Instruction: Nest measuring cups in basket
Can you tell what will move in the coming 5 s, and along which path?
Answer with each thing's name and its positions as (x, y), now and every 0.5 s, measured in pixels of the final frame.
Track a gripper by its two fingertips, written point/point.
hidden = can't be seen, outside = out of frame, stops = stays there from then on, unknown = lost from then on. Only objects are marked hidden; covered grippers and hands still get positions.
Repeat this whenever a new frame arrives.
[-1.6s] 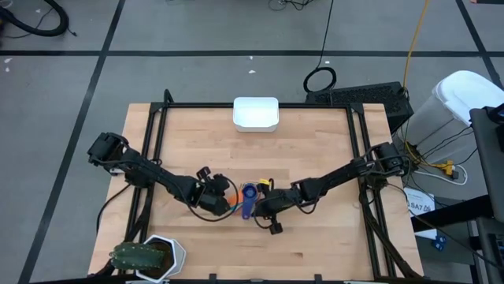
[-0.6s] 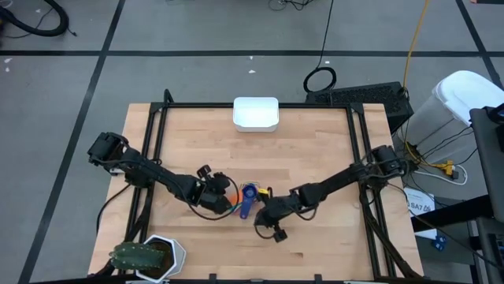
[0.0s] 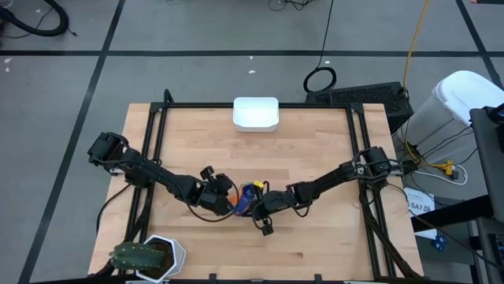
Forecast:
robot's left gripper: (231, 186)/(231, 186) (230, 186)/(231, 186) (230, 187)/(230, 187) (231, 188)/(231, 189) (233, 189)/(233, 189) (232, 189)/(233, 189) (232, 187)/(232, 188) (230, 201)/(232, 206) (228, 193)/(235, 209) (233, 196)/(241, 213) (232, 190)/(240, 208)
robot's right gripper: (242, 215)/(242, 215) (247, 226)/(247, 226) (247, 219)/(247, 219) (240, 213)/(240, 213) (238, 207)/(238, 207) (237, 206)/(237, 206) (240, 223)/(238, 216) (266, 202)/(264, 189) (287, 192)/(287, 179) stops

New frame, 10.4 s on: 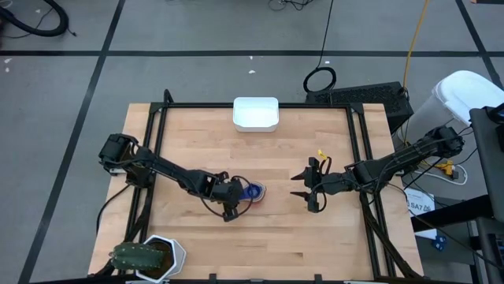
nested colorful measuring cups: (249, 194) (249, 194) (251, 192) (255, 180) (251, 162) (251, 162) (251, 159) (251, 149) (251, 139) (251, 128) (251, 117)
robot's left gripper: (237, 196)/(239, 203) (237, 197)/(239, 203) (240, 195)/(242, 201) (244, 185)/(246, 191) (242, 164)/(244, 171) (240, 165)/(242, 172) (240, 162)/(242, 169) (241, 153)/(243, 159) (242, 143)/(244, 150) (242, 133)/(244, 139) (241, 120)/(243, 126)

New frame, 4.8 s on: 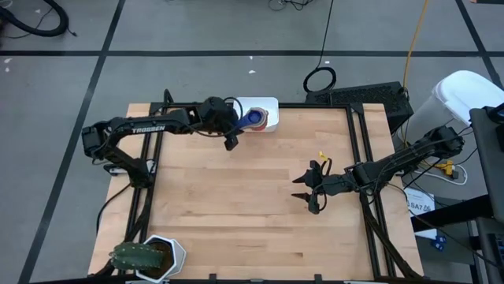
nested colorful measuring cups: (251, 121) (251, 112) (254, 111) (258, 109) (258, 107) (257, 108) (255, 111) stops
robot's left gripper: (241, 126)/(243, 132) (240, 116)/(242, 122) (243, 115)/(245, 121) (250, 111)/(251, 117) (248, 110)/(250, 115) (246, 108)/(248, 113) (246, 114)/(248, 119) stops

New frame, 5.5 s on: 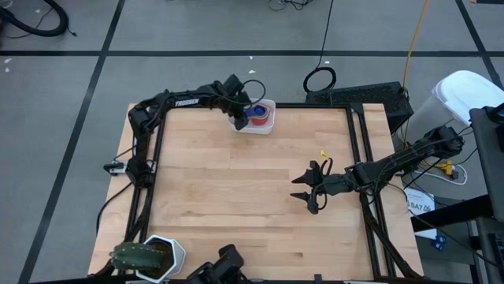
robot's left gripper: (245, 115)/(248, 121) (245, 112)/(248, 120) (246, 111)/(249, 118) (254, 116)/(255, 123) (255, 137)/(255, 137) (254, 138)/(254, 138) (257, 128)/(257, 128) (258, 129)/(258, 129) (264, 137)/(264, 137) (253, 135)/(253, 135) (240, 149)/(240, 149)
robot's right gripper: (290, 194)/(291, 182) (290, 194)/(292, 182) (290, 194)/(292, 182) (290, 194)/(291, 182) (290, 194)/(291, 182) (290, 193)/(292, 182) (290, 193)/(292, 182) (290, 193)/(292, 182) (291, 193)/(292, 182) (300, 180)/(301, 168) (309, 174)/(311, 163)

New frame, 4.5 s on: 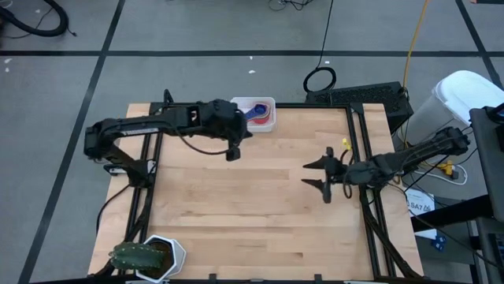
robot's left gripper: (253, 135)/(253, 135) (240, 149)/(240, 149) (228, 153)/(228, 154) (223, 156)/(224, 156) (217, 160)/(217, 160) (216, 162)/(216, 162) (211, 169)/(211, 169) (204, 166)/(204, 166) (203, 170)/(203, 170) (199, 166)/(199, 166) (196, 164)/(196, 164)
robot's right gripper: (300, 180)/(301, 168) (309, 174)/(311, 163) (308, 164)/(311, 153) (306, 159)/(309, 149) (306, 161)/(309, 151) (306, 161)/(309, 152) (308, 162)/(309, 156) (312, 162)/(312, 162) (315, 162)/(315, 162) stops

